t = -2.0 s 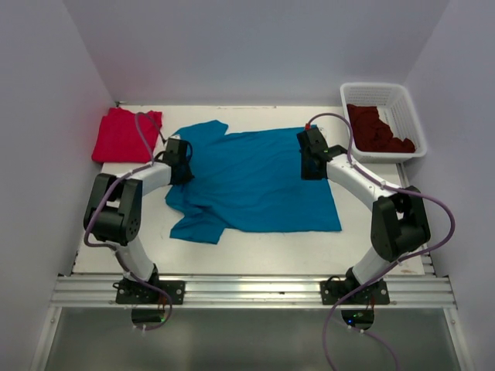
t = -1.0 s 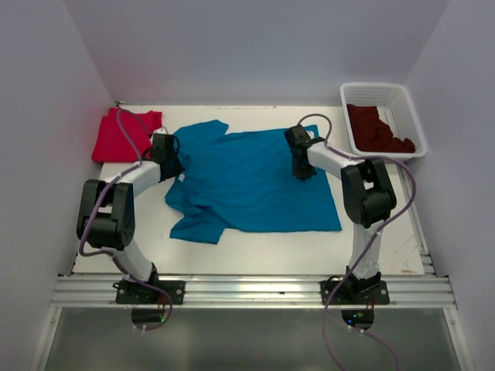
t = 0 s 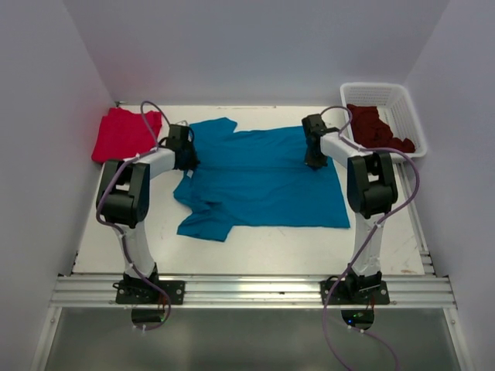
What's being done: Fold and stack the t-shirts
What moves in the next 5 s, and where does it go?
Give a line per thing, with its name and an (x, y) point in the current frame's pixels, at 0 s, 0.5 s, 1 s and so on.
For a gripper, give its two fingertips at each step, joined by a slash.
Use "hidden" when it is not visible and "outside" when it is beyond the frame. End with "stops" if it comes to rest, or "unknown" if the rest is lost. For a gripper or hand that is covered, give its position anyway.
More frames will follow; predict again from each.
teal t-shirt: (258, 178) (261, 178) (271, 179) (271, 179) (271, 179) (270, 177) (267, 163) (265, 159) stops
robot's left gripper: (195, 165)/(195, 165) (187, 168)/(187, 168) (171, 172)/(171, 172) (190, 145)/(190, 145) (206, 177)/(206, 177) (212, 160)/(212, 160) (211, 140)/(211, 140) (200, 111)/(200, 111) (184, 176)/(207, 172) (186, 207)/(193, 204) (190, 219)/(196, 215)
robot's right gripper: (316, 168)/(316, 168) (322, 169)/(322, 169) (332, 170)/(332, 170) (315, 169)/(315, 169) (310, 168)/(310, 168) (304, 159)/(304, 159) (301, 144)/(301, 144) (305, 119)/(305, 119) (314, 140)/(333, 144) (328, 172)/(347, 176) (327, 182)/(345, 186)

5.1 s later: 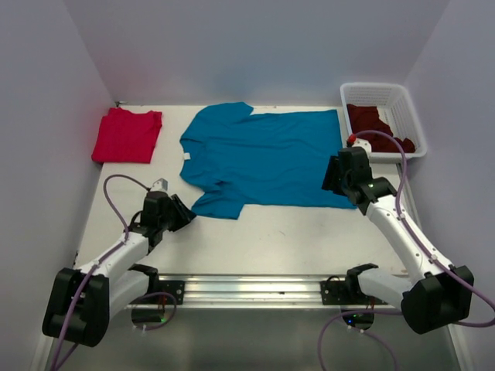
robot's left gripper: (188, 218)/(194, 214) (186, 209)/(194, 205) (194, 209)/(196, 208) (193, 204)/(193, 204) (188, 190)/(188, 190) (184, 189)/(184, 189) (184, 190)/(184, 190) (184, 191)/(184, 191) (184, 192)/(184, 192) (183, 192)/(183, 192) (174, 178)/(174, 178)
robot's right gripper: (327, 182)/(345, 186) (326, 182)/(343, 186) (326, 182)/(343, 186) (331, 188)/(350, 194) (341, 204)/(360, 211) (345, 208)/(355, 213) (341, 211)/(348, 215) (342, 213)/(344, 214) (345, 210)/(345, 210) (350, 202)/(350, 202) (355, 192)/(355, 192)

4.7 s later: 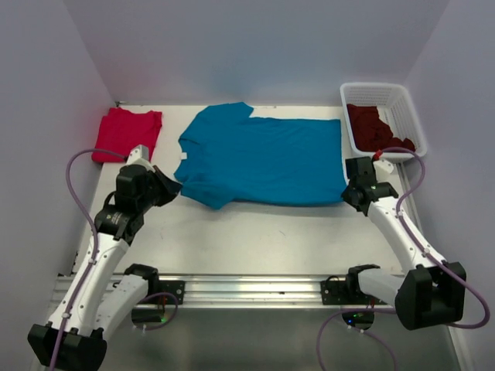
teal t-shirt: (260, 158) (256, 167) (255, 174) (255, 174) (255, 174) (255, 174) (255, 174) (255, 174) (256, 172) (257, 167) (259, 161)
robot's left gripper: (180, 185)/(180, 185) (172, 182)/(173, 182) (178, 189)/(178, 189) (182, 210)/(199, 202) (191, 247)/(205, 242) (194, 248)/(208, 244) (197, 251)/(211, 248) (205, 245)/(214, 243) (212, 238)/(212, 238) (214, 209)/(214, 209) (193, 173)/(193, 173)
robot's right gripper: (352, 198)/(352, 198) (357, 189)/(357, 189) (354, 190)/(354, 190) (352, 189)/(352, 189) (349, 186)/(349, 186) (347, 184)/(347, 184) (347, 185)/(347, 185) (347, 186)/(347, 186) (347, 186)/(347, 186) (350, 186)/(350, 186) (351, 183)/(351, 183)

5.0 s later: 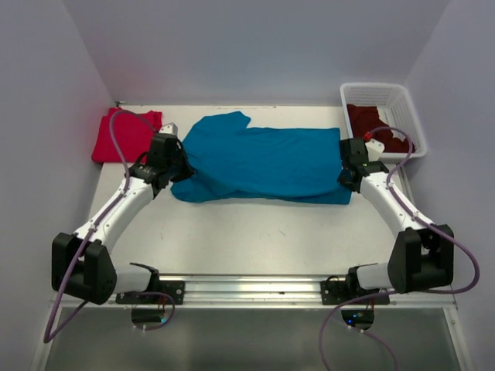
robot's left gripper: (193, 171)/(193, 171) (199, 161)/(199, 161) (194, 151)/(194, 151) (198, 152)/(198, 152) (190, 144)/(211, 136) (207, 143)/(207, 143) (223, 180)/(223, 180) (226, 173)/(226, 173) (229, 150)/(229, 150) (213, 157)/(228, 153) (213, 177)/(219, 176)
robot's right gripper: (350, 184)/(350, 184) (347, 176)/(347, 176) (345, 173)/(345, 173) (342, 169)/(342, 169) (332, 160)/(348, 167) (340, 151)/(340, 151) (327, 179)/(327, 179) (324, 183)/(324, 183) stops

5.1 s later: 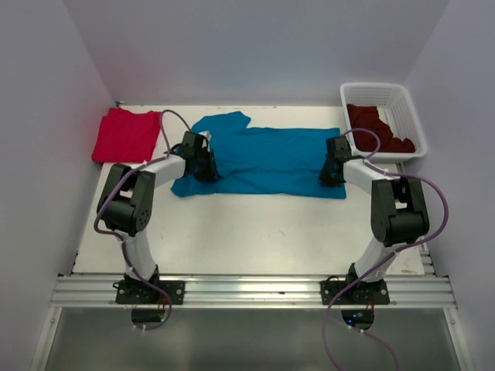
robot's left gripper: (215, 178)/(219, 177) (216, 177)/(219, 177) (218, 172)/(221, 172) (220, 172)/(222, 171) (226, 152)/(226, 152) (229, 146)/(234, 145) (222, 148)/(225, 148) (220, 185)/(220, 185) (206, 192)/(206, 192) (197, 157)/(211, 153) (211, 172)/(211, 172)
robot's right gripper: (324, 184)/(324, 184) (324, 184)/(324, 184) (324, 184)/(324, 184) (324, 184)/(324, 184) (324, 184)/(324, 184) (324, 184)/(324, 184) (324, 184)/(324, 184) (324, 184)/(324, 184) (323, 184)/(323, 184) (324, 175)/(324, 175) (322, 168)/(322, 168)

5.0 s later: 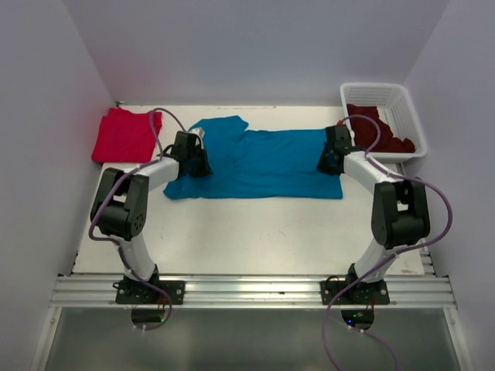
teal t-shirt: (253, 161) (252, 163) (248, 183) (244, 200) (244, 200) (244, 200) (244, 200) (244, 200) (244, 200) (244, 198) (244, 195)
robot's left gripper: (211, 173)/(211, 173) (210, 181)/(210, 181) (203, 206)/(203, 206) (198, 224)/(198, 224) (194, 165)/(209, 161) (187, 158)/(201, 154) (188, 158)/(200, 154) (188, 160)/(196, 158) (185, 162)/(189, 160) (193, 152)/(193, 152) (189, 146)/(202, 142)
robot's right gripper: (322, 170)/(322, 170) (319, 184)/(319, 184) (322, 206)/(322, 206) (327, 215)/(327, 215) (314, 157)/(322, 159) (313, 153)/(322, 156) (312, 149)/(320, 151) (317, 152)/(317, 152) stops

